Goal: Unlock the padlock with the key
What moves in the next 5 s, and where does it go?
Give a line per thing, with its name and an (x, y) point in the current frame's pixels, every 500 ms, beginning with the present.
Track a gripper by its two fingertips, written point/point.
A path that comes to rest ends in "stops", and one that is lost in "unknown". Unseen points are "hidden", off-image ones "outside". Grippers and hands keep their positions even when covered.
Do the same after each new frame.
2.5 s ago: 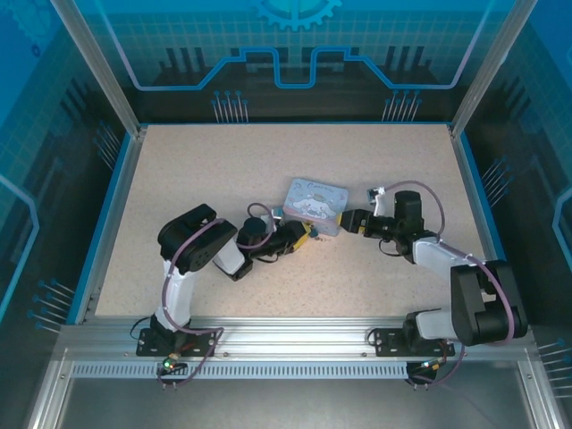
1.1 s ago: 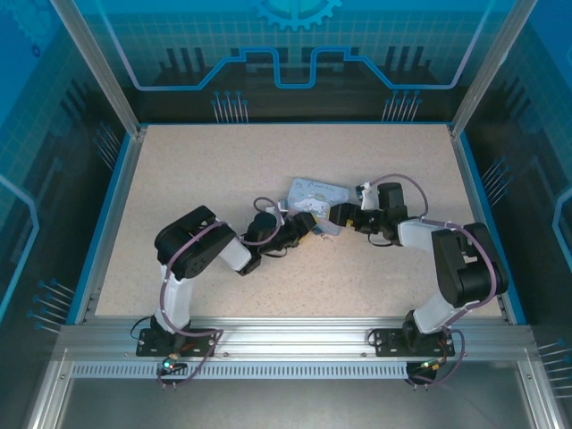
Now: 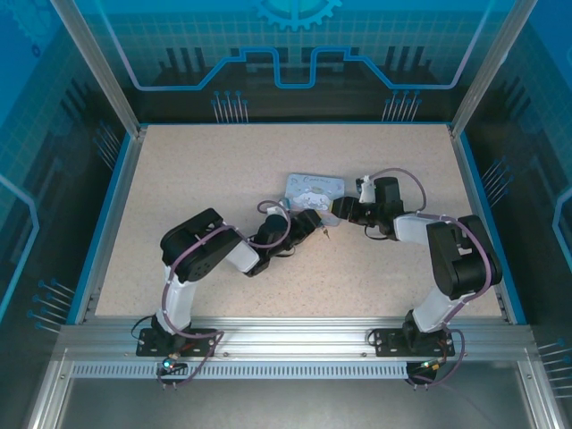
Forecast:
light blue cartoon tin box: (315, 199) (309, 201) (303, 203) (299, 205) stops
small blue padlock: (319, 223) (313, 225) (307, 228) (304, 229) stops
small silver keys on a ring: (326, 233) (320, 234) (314, 235) stops
robot's left gripper: (311, 225)/(320, 217) (308, 230)/(321, 223) (303, 233)/(311, 227) (299, 233)/(308, 227) (299, 233)/(307, 228) (294, 233)/(307, 225) (292, 232)/(307, 223) (296, 228)/(310, 220) (301, 229)/(310, 223) (300, 229)/(305, 226) (301, 228)/(303, 227)
robot's right gripper: (330, 207)/(339, 210) (322, 211)/(331, 213) (320, 212)/(329, 215) stops

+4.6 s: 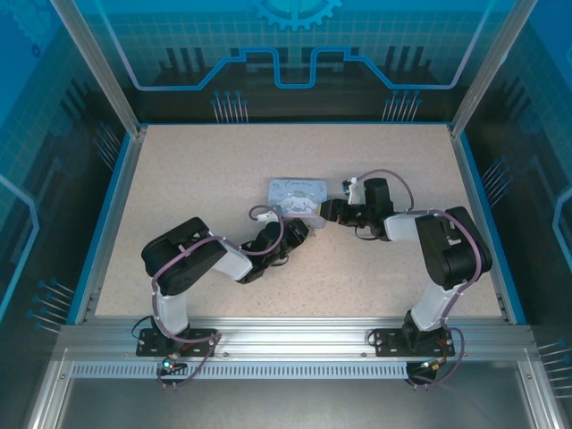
small silver keys on a ring: (310, 232) (312, 232) (308, 226) (312, 221) (310, 221) (309, 221) (308, 221) (307, 222) (304, 225) (302, 228) (302, 230)
robot's left gripper: (301, 228)/(305, 225) (301, 227)/(303, 226) (296, 221)/(297, 220) (300, 215)/(301, 214) (299, 217)/(299, 216) (299, 217)/(300, 216) (297, 216)/(298, 215) (296, 217)/(297, 216) (294, 220)/(295, 219) stops
robot's right gripper: (318, 210)/(326, 213) (318, 211)/(328, 214) (315, 239)/(332, 227) (315, 248)/(327, 236) (307, 233)/(317, 221) (305, 224)/(311, 216) (305, 220)/(306, 219) (305, 220)/(305, 220) (303, 223)/(303, 223) (300, 224)/(301, 224) (307, 225)/(318, 217)

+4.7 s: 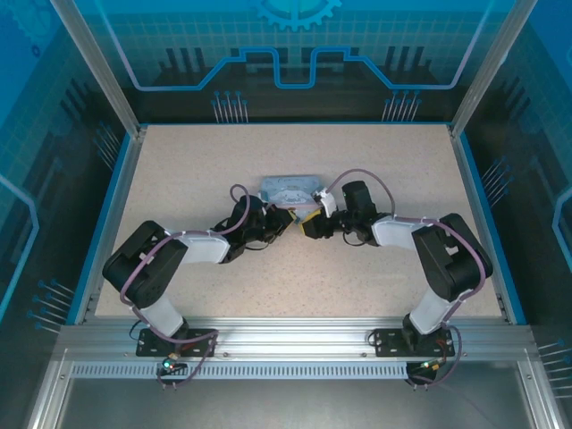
robot's left gripper: (293, 219)/(293, 219) (290, 227)/(295, 222) (269, 236)/(284, 221) (241, 204)/(257, 185) (265, 206)/(278, 193) (263, 196)/(278, 184) (285, 176)/(298, 167) (295, 186)/(307, 177) stops
robot's right gripper: (300, 226)/(306, 220) (311, 225)/(324, 217) (314, 220)/(334, 213) (304, 202)/(326, 202) (298, 189)/(320, 189) (321, 178)/(346, 176) (316, 233)/(328, 237) (307, 225)/(315, 229) (305, 223)/(311, 227) (304, 223)/(309, 226) (300, 223)/(303, 226)

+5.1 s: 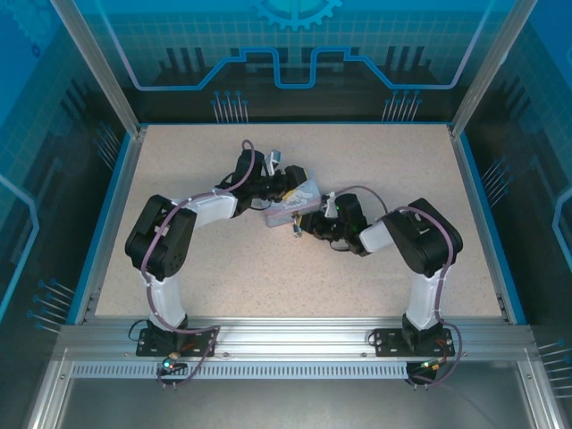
light blue cartoon tin box: (290, 199) (276, 210) (278, 212) (279, 213) (280, 212) (279, 210) stops
small blue padlock: (297, 227) (292, 231) (298, 230) (303, 227) (309, 218) (322, 203) (323, 218) (316, 256) (317, 252) stops
small silver keys on a ring: (298, 235) (289, 239) (293, 238) (298, 236) (305, 230) (320, 215) (323, 231) (315, 270) (320, 262) stops
robot's left gripper: (295, 189)/(308, 179) (294, 189)/(307, 179) (289, 198)/(303, 189) (290, 203)/(306, 196) (292, 202)/(307, 195) (291, 199)/(308, 192) (257, 173)/(276, 163) (240, 191)/(260, 180) (206, 193)/(231, 182) (169, 220)/(201, 211) (179, 211)/(209, 207)
robot's right gripper: (298, 224)/(301, 226) (296, 230)/(296, 230) (301, 229)/(301, 229) (307, 225)/(307, 225) (310, 218)/(310, 218) (326, 205)/(326, 205) (321, 238)/(321, 238) (316, 253)/(319, 254) (333, 229)/(350, 231) (383, 209)/(414, 213) (373, 207)/(403, 206)

